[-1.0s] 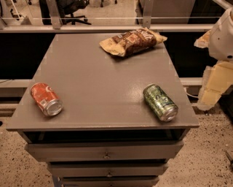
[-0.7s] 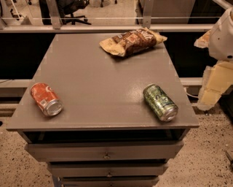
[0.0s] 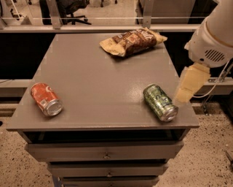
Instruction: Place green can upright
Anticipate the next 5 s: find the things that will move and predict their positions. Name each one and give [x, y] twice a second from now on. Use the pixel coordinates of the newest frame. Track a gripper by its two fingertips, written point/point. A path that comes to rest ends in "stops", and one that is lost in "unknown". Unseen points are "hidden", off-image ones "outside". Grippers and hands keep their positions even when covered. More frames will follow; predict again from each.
green can: [160, 103] [160, 103] [160, 103] [160, 103] [160, 103] [160, 103] [159, 103] [158, 89] [154, 72] [151, 64] [153, 64]
robot gripper: [177, 104]/[186, 48] [158, 103]/[176, 58] [147, 104]/[168, 66] [139, 105]/[162, 72] [132, 107]/[160, 77] [136, 106]/[161, 82] [142, 102]/[159, 89] [141, 88]/[156, 75] [138, 69]/[151, 58] [137, 60]/[150, 51] [142, 59]/[153, 50]

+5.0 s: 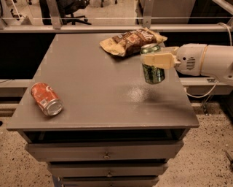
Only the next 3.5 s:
green can: [153, 64] [144, 64] [141, 68] [139, 73] [141, 77] [142, 78] [143, 78] [144, 78]
robot gripper: [142, 59]/[153, 50] [136, 64]/[146, 49] [133, 71]/[142, 52] [133, 78]/[142, 57] [134, 81]/[143, 62] [139, 86]/[148, 60] [143, 92]/[152, 59] [147, 95]/[154, 58]

